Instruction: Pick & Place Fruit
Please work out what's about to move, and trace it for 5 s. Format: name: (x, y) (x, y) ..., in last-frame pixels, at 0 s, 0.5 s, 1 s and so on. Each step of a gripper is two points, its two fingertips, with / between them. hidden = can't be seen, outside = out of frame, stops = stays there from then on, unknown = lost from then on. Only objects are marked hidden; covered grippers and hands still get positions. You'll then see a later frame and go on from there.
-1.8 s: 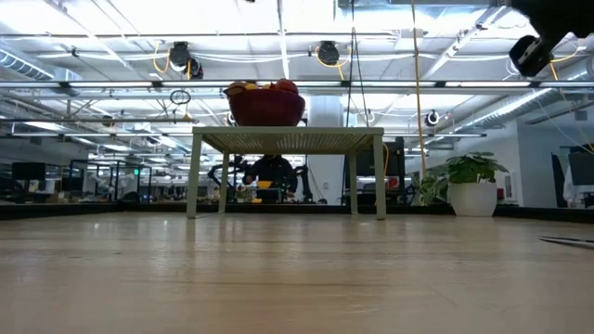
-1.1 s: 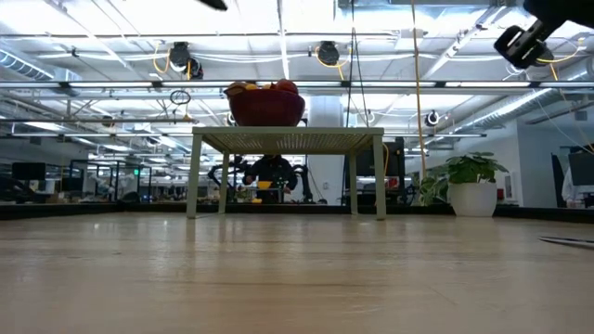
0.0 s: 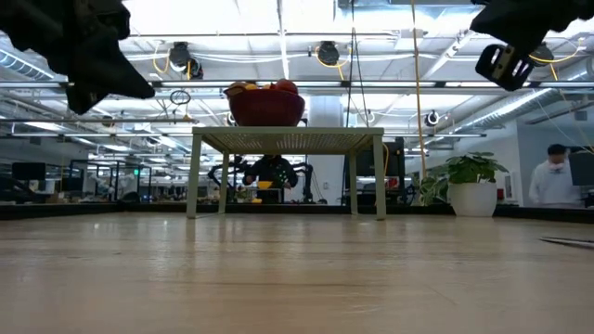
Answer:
robot's left gripper: (156, 92)/(156, 92) (154, 108)/(154, 108) (154, 113)/(154, 112) (154, 113)/(154, 113) (149, 110)/(149, 110) (140, 87)/(140, 86) (132, 65)/(132, 65) (132, 68)/(132, 66) (132, 69)/(131, 68) (131, 70)/(131, 70) (126, 68)/(124, 65)
robot's right gripper: (471, 43)/(471, 43) (512, 57)/(512, 57) outside outside outside outside outside outside outside outside outside

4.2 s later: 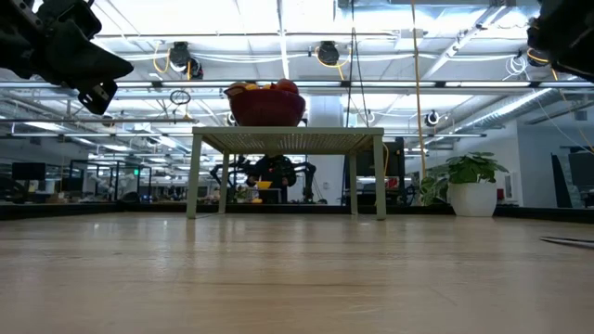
knife with cream handle: (583, 243) (583, 243) (583, 243) (572, 243) (581, 187) (492, 52) (413, 64) (370, 73) (365, 81) (358, 95) (344, 113)
robot's left gripper: (132, 69)/(131, 68) (131, 70)/(129, 68) (122, 72)/(120, 70) (122, 73)/(119, 71) (125, 61)/(123, 58) (125, 61)/(123, 58) (126, 62)/(124, 59) (135, 68)/(133, 66) stops
robot's right gripper: outside outside outside outside outside (479, 98)/(493, 106) (370, 82)/(377, 88) (362, 92)/(367, 97) (349, 84)/(352, 89) (347, 108)/(352, 112) (336, 124)/(341, 127)

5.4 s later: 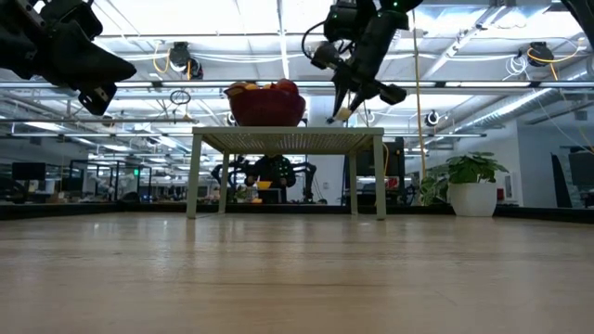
knife with cream handle: (341, 115) (343, 119) (344, 121) (345, 124) (347, 125) (349, 125) (344, 124) stops
robot's left gripper: (135, 72)/(134, 69) (135, 72)/(134, 69) (135, 72)/(134, 69) (135, 72)/(134, 69) (135, 71)/(133, 69) (135, 71)/(133, 69) (135, 71)/(133, 69) (134, 71)/(133, 69) (134, 71)/(133, 69) (135, 65)/(134, 62) (144, 61)/(143, 59)
robot's right gripper: (334, 129)/(340, 132) (335, 134)/(341, 136) (338, 138)/(343, 141) (333, 138)/(338, 141) (337, 141)/(343, 143) (339, 141)/(348, 146) (338, 141)/(346, 145) (330, 137)/(336, 140) (331, 129)/(334, 131) (359, 78)/(359, 78) (377, 27)/(377, 27)

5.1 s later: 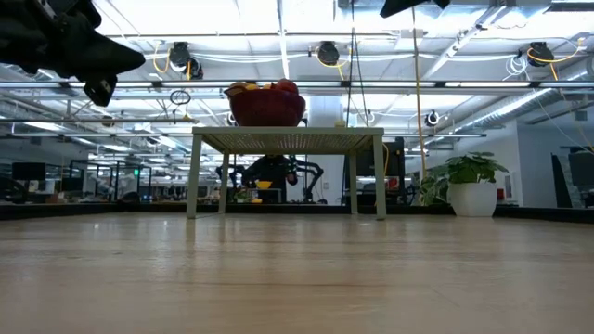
robot's left gripper: (145, 60)/(143, 58) (146, 63)/(145, 61) (151, 68)/(150, 66) (155, 66)/(155, 65) (159, 64)/(158, 62) (161, 82)/(161, 81) (161, 91)/(161, 90) stops
robot's right gripper: (379, 27)/(379, 27) (398, 57)/(398, 57) (438, 69)/(438, 69) (451, 67)/(451, 67) (450, 88)/(450, 88) (465, 97)/(465, 97) (461, 105)/(461, 105) stops

